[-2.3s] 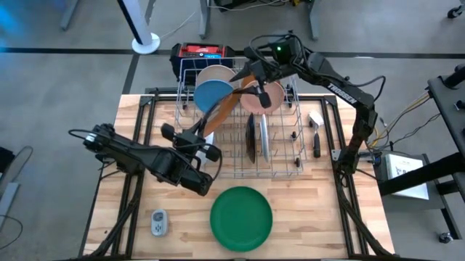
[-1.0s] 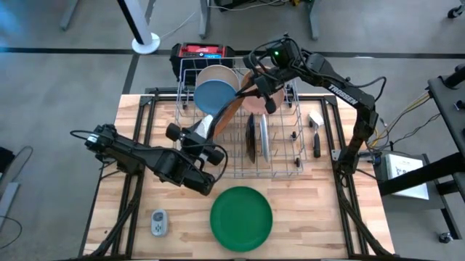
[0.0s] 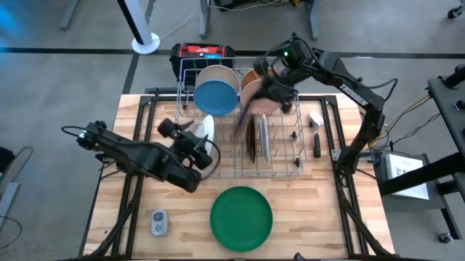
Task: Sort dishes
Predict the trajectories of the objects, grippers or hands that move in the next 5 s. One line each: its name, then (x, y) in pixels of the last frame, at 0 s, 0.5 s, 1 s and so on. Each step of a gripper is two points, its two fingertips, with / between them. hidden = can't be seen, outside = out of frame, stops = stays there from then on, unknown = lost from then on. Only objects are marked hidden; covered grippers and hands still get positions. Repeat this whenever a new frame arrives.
dark glazed plate: (243, 120) (243, 123) (243, 126) (242, 129) (242, 132) (242, 133) (242, 135) (242, 136) (243, 138) (242, 140) (242, 141)
white plate: (264, 138) (275, 139) stops
robot's left gripper: (196, 122)/(209, 134) (190, 117)/(203, 129) (189, 116)/(203, 128) stops
robot's right gripper: (247, 98)/(247, 98) (250, 103)/(250, 103) (249, 105)/(249, 105) (247, 110)/(247, 110) (248, 116)/(248, 116) (247, 119)/(247, 119) (246, 120)/(246, 120) (246, 122)/(246, 122) (246, 125)/(246, 125) (245, 128)/(245, 128) (244, 130)/(244, 130)

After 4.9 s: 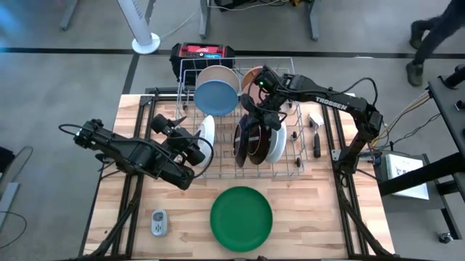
robot's right gripper: (245, 130)/(245, 130) (245, 130)/(244, 130) (244, 130)/(243, 129) (244, 126)/(242, 124) (267, 123)/(266, 122) (272, 126)/(272, 126) (275, 124)/(275, 124) (273, 126)/(273, 126) (268, 125)/(268, 125) (265, 123)/(265, 123) (268, 126)/(268, 126)

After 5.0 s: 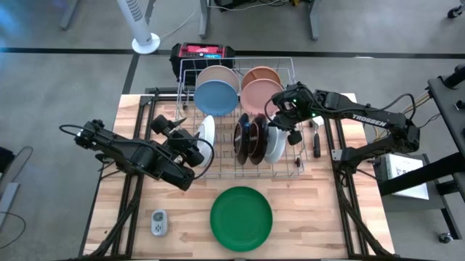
robot's left gripper: (187, 119)/(199, 131) (187, 119)/(199, 131) (191, 134)/(202, 148) (201, 171)/(208, 188) (202, 192)/(207, 207) (200, 205)/(204, 218) (201, 210)/(206, 221) stops
robot's right gripper: (268, 126)/(268, 126) (273, 121)/(273, 121) (284, 110)/(284, 110) (286, 130)/(286, 130) (289, 165)/(289, 165) (291, 183)/(291, 183) (288, 197)/(288, 197) (287, 206)/(287, 206) (294, 215)/(294, 215) (291, 220)/(291, 220) (280, 215)/(281, 214)

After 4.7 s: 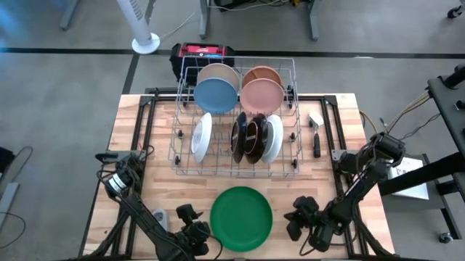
green plate: (241, 219) (241, 219) (241, 219) (241, 219) (241, 220) (242, 222) (242, 226) (243, 228) (244, 231) (253, 233) (261, 241)
robot's left gripper: (203, 213)/(207, 224) (203, 213)/(207, 224) (204, 213)/(208, 224) (205, 213)/(209, 224) (206, 213)/(211, 224) (206, 213)/(211, 224) (207, 217)/(211, 229) (205, 222)/(209, 233) (206, 227)/(210, 239) (207, 235)/(211, 249) (205, 240)/(209, 256)
robot's right gripper: (285, 217)/(285, 217) (277, 217)/(279, 215) (270, 218)/(276, 212) (265, 215)/(270, 210) (265, 214)/(269, 210) (267, 212)/(267, 211) (267, 210)/(267, 210) (267, 211)/(267, 211) (268, 210)/(268, 210) (276, 212)/(276, 211) (278, 212)/(278, 212)

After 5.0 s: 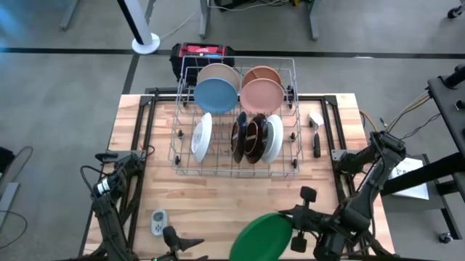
green plate: (261, 241) (257, 231) (264, 200) (271, 183) (249, 175) (222, 147) (205, 127) (202, 123) (196, 123) (192, 126) (192, 129)
robot's left gripper: (205, 240)/(209, 256) (200, 237)/(204, 252) (196, 233)/(200, 245) (196, 232)/(200, 243) (196, 229)/(200, 238) (188, 211)/(193, 222) (175, 181)/(180, 194) (165, 163)/(171, 177) (154, 138)/(159, 152) (153, 135)/(158, 150) (156, 141)/(161, 156)
robot's right gripper: (278, 212)/(278, 212) (277, 202)/(277, 202) (284, 184)/(284, 184) (288, 171)/(288, 171) (272, 151)/(272, 151) (240, 110)/(240, 110) (217, 96)/(217, 96) (210, 93)/(210, 93) (205, 103)/(205, 103) (196, 110)/(196, 110) (193, 114)/(193, 114)

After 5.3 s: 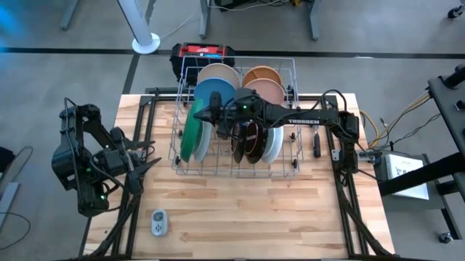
green plate: (192, 130) (193, 133) (194, 136) (196, 137) (198, 136) (198, 134) (197, 131) (195, 124) (195, 118) (195, 111) (195, 105)
robot's right gripper: (194, 115)/(194, 115) (196, 119)/(196, 119) (198, 122)/(197, 120) (198, 123)/(196, 119) (201, 120)/(197, 115) (204, 116)/(199, 109) (202, 115)/(198, 109) (201, 115)/(201, 115) (197, 109)/(197, 109) (202, 90)/(202, 90) (207, 80)/(207, 80)

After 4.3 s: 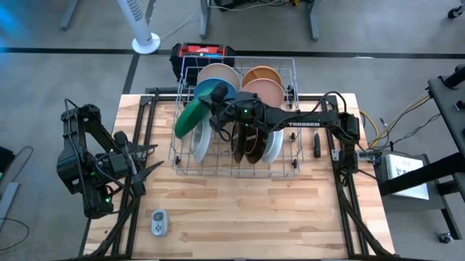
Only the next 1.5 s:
green plate: (195, 113) (195, 108) (195, 102) (195, 96)
robot's right gripper: (199, 99)/(199, 99) (204, 83)/(204, 83) (211, 77)/(211, 77) (217, 78)/(217, 78)

